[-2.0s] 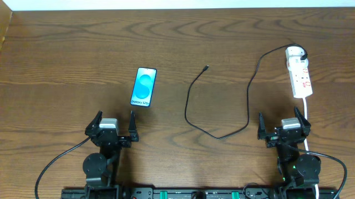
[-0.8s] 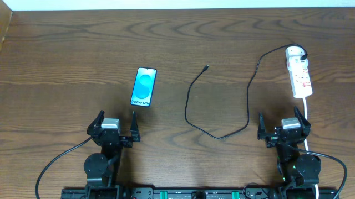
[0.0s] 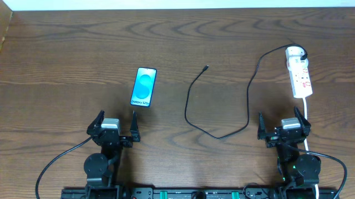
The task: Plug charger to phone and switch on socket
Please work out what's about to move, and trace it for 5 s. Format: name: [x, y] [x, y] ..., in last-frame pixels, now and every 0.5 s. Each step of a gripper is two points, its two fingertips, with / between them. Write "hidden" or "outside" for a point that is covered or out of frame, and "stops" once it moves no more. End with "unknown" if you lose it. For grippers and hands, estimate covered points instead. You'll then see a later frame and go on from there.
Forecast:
robot's left gripper: [104, 110]/[134, 113] [104, 110]/[134, 113] [104, 110]/[134, 113] [104, 110]/[134, 113] [104, 110]/[134, 113] [104, 110]/[134, 113] [106, 110]/[135, 114] [105, 92]/[136, 97] [110, 71]/[140, 77] [110, 55]/[140, 58] [113, 55]/[141, 57]

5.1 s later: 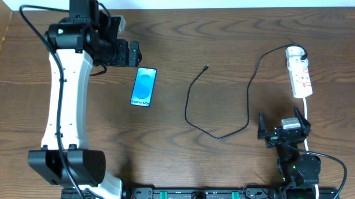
robot's left gripper: [113, 54]/[141, 55] [114, 53]/[142, 54] [115, 65]/[141, 64] [114, 62]/[141, 61] [114, 59]/[141, 58] [115, 66]/[141, 65] [122, 77]/[147, 77] [126, 83]/[150, 82] [130, 85]/[154, 84] [130, 87]/[154, 87] [131, 88]/[154, 88]

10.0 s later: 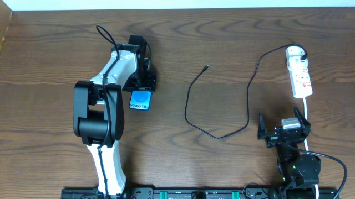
blue-screen smartphone: [142, 91] [142, 91] [145, 88] [148, 86] [155, 82] [162, 75] [168, 71] [174, 69] [179, 67] [181, 67] [182, 67]
robot's left gripper: [134, 91]/[151, 92] [134, 91]/[151, 92] [137, 90]/[154, 89] [141, 88]/[156, 82] [150, 84]/[163, 76] [155, 82]/[166, 71] [163, 73]/[171, 59] [168, 71]/[175, 56] [176, 73]/[183, 58] [178, 73]/[184, 56] [180, 74]/[185, 55]

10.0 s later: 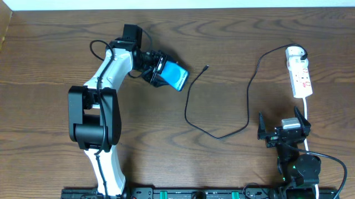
blue-screen smartphone: [171, 74] [158, 83] [153, 83] [155, 83] [160, 81] [165, 80] [167, 80] [169, 80] [173, 80] [180, 82] [181, 83]
robot's left gripper: [167, 81]/[175, 64] [150, 88]/[161, 74] [146, 88]/[158, 75] [147, 88]/[160, 75] [157, 87]/[166, 72] [160, 86]/[169, 70] [162, 85]/[170, 69] [164, 86]/[170, 68] [170, 88]/[176, 70] [178, 89]/[184, 72] [178, 90]/[184, 72]
robot's right gripper: [260, 113]/[293, 108] [260, 113]/[293, 108] [260, 113]/[293, 108] [261, 113]/[293, 107] [255, 114]/[284, 109] [246, 105]/[270, 100] [220, 83]/[239, 80] [187, 91]/[204, 88] [185, 82]/[198, 84] [183, 86]/[193, 88] [183, 83]/[190, 85]

